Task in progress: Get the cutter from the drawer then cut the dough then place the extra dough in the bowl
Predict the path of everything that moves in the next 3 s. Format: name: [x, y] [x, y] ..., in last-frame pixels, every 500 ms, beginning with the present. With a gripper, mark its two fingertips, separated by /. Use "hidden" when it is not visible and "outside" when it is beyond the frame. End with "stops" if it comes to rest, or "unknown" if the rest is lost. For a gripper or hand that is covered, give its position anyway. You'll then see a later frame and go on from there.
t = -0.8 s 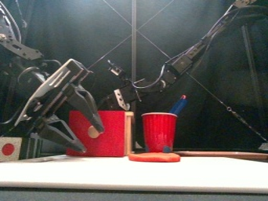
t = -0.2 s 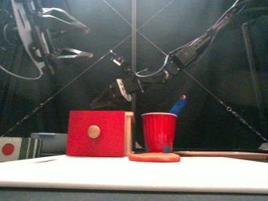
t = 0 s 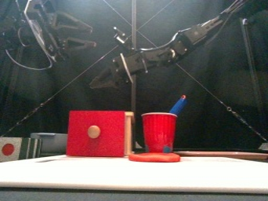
left gripper: [92, 30]/[95, 44] [73, 22]/[78, 34] [72, 26]/[76, 38] [71, 28]/[76, 40] [71, 31]/[75, 43] [71, 34]/[75, 46] [72, 37]/[75, 48]
right gripper: [90, 85]/[91, 87] [108, 97]/[112, 99] [98, 113]/[103, 116] [102, 120]/[108, 122] [107, 100]/[113, 102] [113, 81]/[117, 83] [117, 65]/[121, 68]

